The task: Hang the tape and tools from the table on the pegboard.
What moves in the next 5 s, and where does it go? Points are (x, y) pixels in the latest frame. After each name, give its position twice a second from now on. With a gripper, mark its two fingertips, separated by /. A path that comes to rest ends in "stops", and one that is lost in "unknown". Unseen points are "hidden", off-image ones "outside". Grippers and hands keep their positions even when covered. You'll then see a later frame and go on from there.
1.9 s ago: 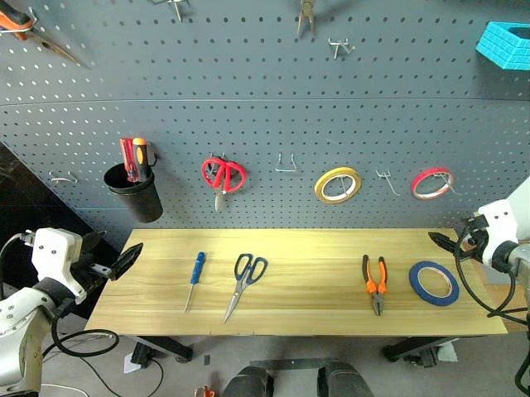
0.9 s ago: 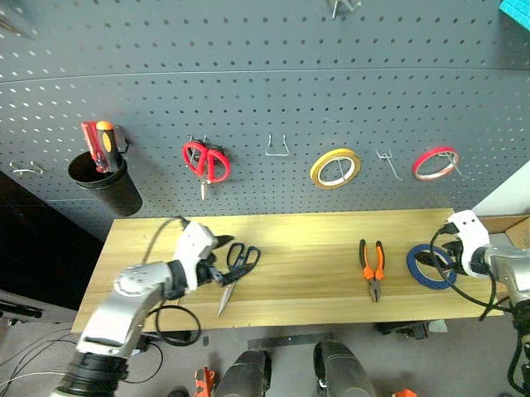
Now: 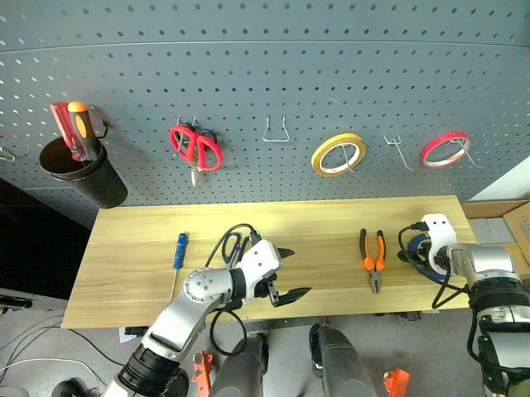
blue tape roll: (430, 256) (440, 247) (426, 182) (384, 162) (366, 161) (360, 157) (373, 150) (375, 147) (383, 148) (394, 149) (406, 151)
orange and black pliers: (373, 261) (378, 261) (355, 249) (357, 252) (359, 256) (356, 253) (365, 251) (365, 248) (368, 253) (328, 159) (277, 40)
blue-handled scissors: (233, 264) (236, 265) (219, 274) (222, 275) (226, 277) (224, 274) (229, 266) (228, 263) (232, 262) (235, 260) (238, 258)
blue screwdriver: (178, 264) (183, 263) (164, 276) (166, 276) (171, 277) (169, 275) (172, 267) (170, 264) (174, 262) (178, 260) (181, 259)
left gripper: (295, 252)/(311, 288) (300, 216)/(319, 250) (292, 187)/(319, 217) (274, 179)/(304, 207) (266, 179)/(298, 207) (271, 230)/(293, 262) (268, 256)/(288, 291) (265, 261)/(287, 296) (256, 226)/(281, 258) (226, 188)/(261, 216) (191, 152)/(238, 175)
right gripper: (398, 255)/(418, 249) (423, 251)/(431, 247) (397, 202)/(412, 195) (359, 178)/(372, 172) (343, 169)/(355, 167) (366, 233)/(393, 226) (359, 252)/(387, 245) (354, 248)/(375, 244) (360, 253)/(376, 249) (315, 157)/(340, 148) (258, 34)/(295, 19)

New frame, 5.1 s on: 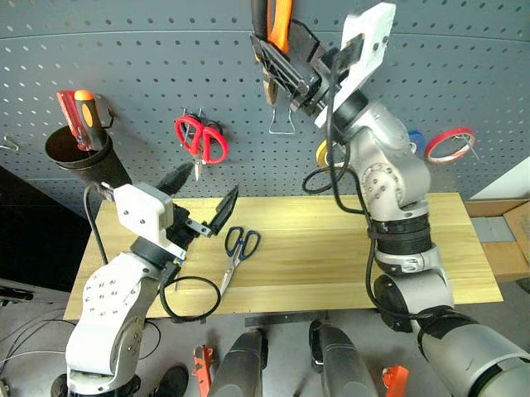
blue tape roll: (403, 151) (397, 153) (393, 153) (392, 155) (393, 157) (389, 158) (389, 159) (388, 162) (393, 165) (392, 169) (385, 169)
orange and black pliers: (272, 40) (282, 65) (277, 83) (282, 107) (285, 108) (284, 112) (284, 113) (285, 115) (291, 118) (293, 123) (287, 124)
blue-handled scissors: (238, 258) (238, 259) (238, 259) (238, 259) (239, 259) (240, 261) (241, 262) (234, 247) (216, 209) (205, 180) (206, 176)
left gripper: (194, 161)/(238, 185) (209, 179)/(252, 202) (207, 183)/(251, 205) (203, 190)/(246, 211) (193, 224)/(232, 238) (205, 266)/(243, 274) (223, 271)/(248, 275) (225, 259)/(235, 260) (209, 223)/(219, 225) (201, 196)/(213, 198) (200, 194)/(224, 197)
right gripper: (251, 34)/(291, 20) (265, 78)/(301, 60) (261, 98)/(296, 80) (257, 134)/(298, 109) (282, 191)/(310, 162) (280, 263)/(295, 230) (274, 267)/(289, 234) (272, 254)/(288, 221) (267, 221)/(286, 188) (266, 192)/(286, 158) (274, 196)/(295, 162)

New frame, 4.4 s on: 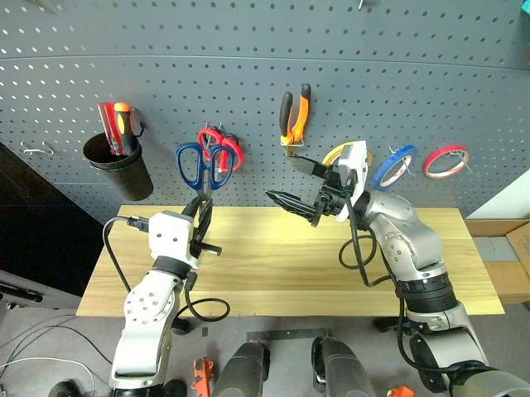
blue tape roll: (393, 169) (386, 169) (379, 169) (371, 168) (376, 166) (380, 165) (379, 164) (392, 171) (383, 174) stops
orange and black pliers: (294, 122) (288, 124) (281, 126) (270, 129) (275, 125) (278, 123) (277, 122) (294, 126) (289, 132) (284, 136) (288, 137)
blue-handled scissors: (205, 181) (206, 176) (206, 171) (201, 170) (204, 166) (207, 164) (204, 163) (219, 163) (217, 169) stops
blue screwdriver: hidden hidden hidden hidden hidden (183, 266) (176, 245) (139, 149) (98, 95) (104, 137) (120, 163)
left gripper: (201, 196)/(211, 198) (200, 194)/(222, 197) (198, 192)/(233, 196) (186, 207)/(229, 212) (171, 241)/(207, 244) (167, 260)/(201, 261) (171, 242)/(180, 243) (134, 150)/(146, 151) (92, 94)/(106, 95) (88, 130)/(112, 132) (114, 130)/(161, 148)
right gripper: (265, 192)/(285, 157) (273, 196)/(294, 161) (281, 200)/(302, 166) (288, 214)/(312, 180) (284, 256)/(300, 221) (282, 281)/(294, 245) (277, 272)/(288, 234) (251, 223)/(260, 177) (249, 206)/(262, 162) (248, 204)/(263, 159) (273, 224)/(284, 186)

